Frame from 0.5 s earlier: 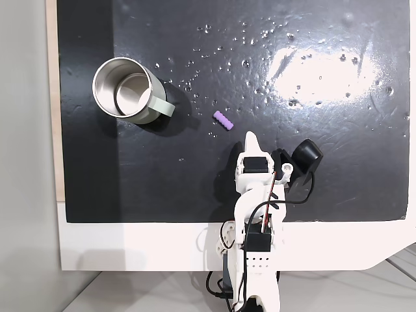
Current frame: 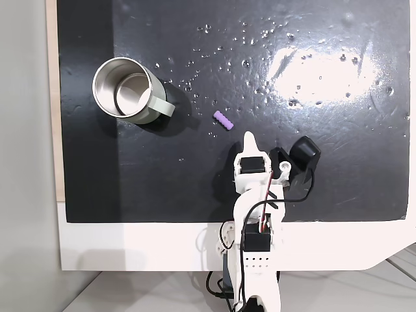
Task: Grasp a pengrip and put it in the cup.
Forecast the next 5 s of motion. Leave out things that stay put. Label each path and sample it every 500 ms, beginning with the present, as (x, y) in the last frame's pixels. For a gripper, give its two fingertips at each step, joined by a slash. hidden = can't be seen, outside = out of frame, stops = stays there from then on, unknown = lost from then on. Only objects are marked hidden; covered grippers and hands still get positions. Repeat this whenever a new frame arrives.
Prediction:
gripper: (254, 133)/(254, 133) (256, 135)/(256, 135) (245, 116)/(234, 111) (245, 118)/(218, 122) (242, 106)/(220, 119) (232, 110)/(214, 125) (231, 111)/(214, 125) (234, 112)/(233, 113) (235, 111)/(234, 112) (200, 107)/(199, 107) (141, 87)/(140, 86)

